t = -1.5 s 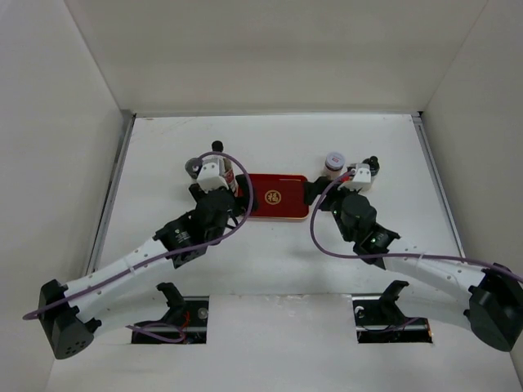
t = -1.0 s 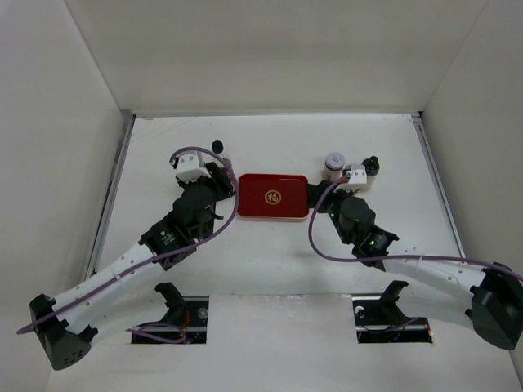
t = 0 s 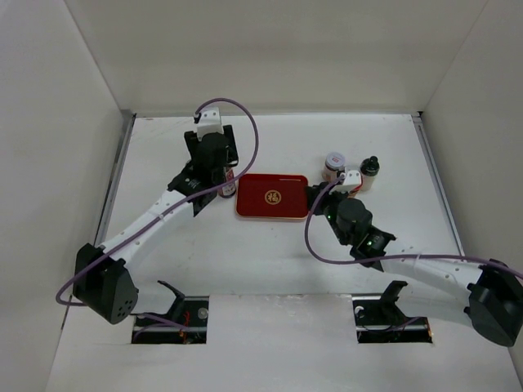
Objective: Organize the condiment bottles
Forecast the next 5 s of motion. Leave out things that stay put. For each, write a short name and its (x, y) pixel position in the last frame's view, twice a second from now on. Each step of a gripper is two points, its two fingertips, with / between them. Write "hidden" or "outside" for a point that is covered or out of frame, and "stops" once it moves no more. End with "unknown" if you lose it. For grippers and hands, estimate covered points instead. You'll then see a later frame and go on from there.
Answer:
tall clear bottle with black cap: (222, 170) (227, 168) (232, 167) (243, 168) (250, 167) stops
robot's left gripper: (205, 145)/(227, 142) (212, 145)/(223, 144) (216, 141)/(228, 140) (237, 146)/(248, 147) (243, 145)/(254, 146) (241, 142)/(252, 143) (243, 141)/(253, 141) (226, 140)/(252, 140) (186, 168)/(211, 159) (186, 173)/(209, 164) (188, 168)/(205, 161)

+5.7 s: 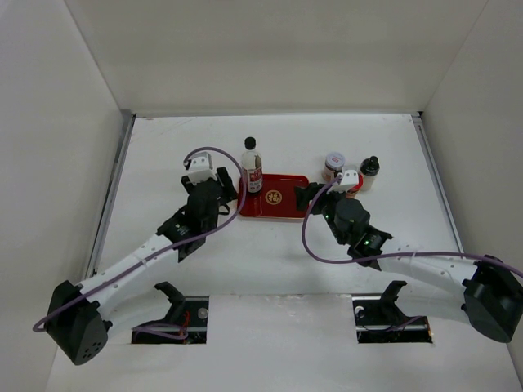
red-lidded sauce jar: (349, 189) (349, 189) (349, 189) (349, 189) (349, 189) (349, 189) (349, 189) (349, 189) (349, 189) (341, 186) (292, 174)
robot's left gripper: (209, 182)/(229, 178) (235, 189)/(255, 188) (241, 184)/(261, 183) (238, 184)/(261, 183) (232, 181)/(256, 179) (205, 190)/(209, 189) (203, 199)/(214, 196) stops
robot's right gripper: (295, 186)/(317, 184) (294, 187)/(317, 185) (294, 187)/(316, 184) (294, 187)/(316, 184) (300, 186)/(310, 185) (302, 188)/(311, 187) (336, 169)/(366, 176) (336, 182)/(364, 186) (338, 180)/(359, 184) (334, 182)/(356, 184) (283, 165)/(304, 163)

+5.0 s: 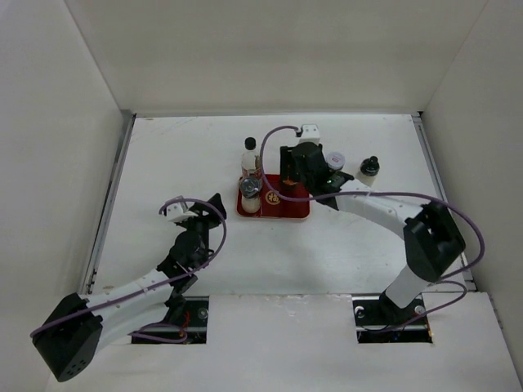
red-lidded sauce jar: (291, 173) (281, 176) (279, 176) stops
small white-lidded jar: (333, 167) (333, 167) (333, 167) (333, 167) hidden hidden hidden hidden (297, 179) stops
robot's right gripper: (283, 165)/(304, 163) (272, 166)/(292, 163) (265, 166)/(290, 162) (317, 151)/(338, 155) (322, 162)/(346, 167) (324, 166)/(342, 169) (297, 168)/(315, 169) (289, 172)/(309, 173) (328, 160)/(334, 161) (359, 162)/(385, 172) (363, 161)/(379, 168)

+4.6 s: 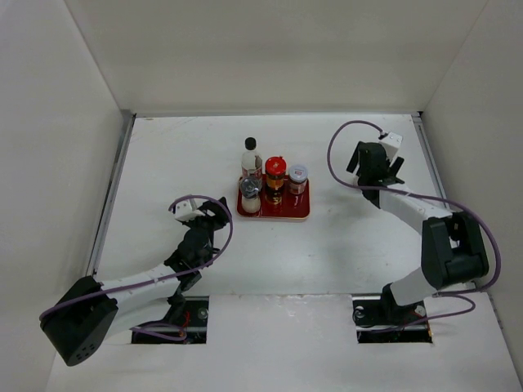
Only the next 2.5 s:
white shaker with black cap: (368, 173) (356, 175) (311, 186) (287, 198) stops
robot's left gripper: (206, 203)/(223, 197) (206, 203)/(223, 197) (199, 204)/(225, 194) (199, 205)/(226, 195) (200, 203)/(226, 192) (197, 197)/(226, 185)
robot's right gripper: (360, 163)/(384, 173) (356, 165)/(373, 171) (301, 180)/(319, 181) (278, 192)/(297, 190) (307, 167)/(334, 170) (333, 165)/(357, 175)

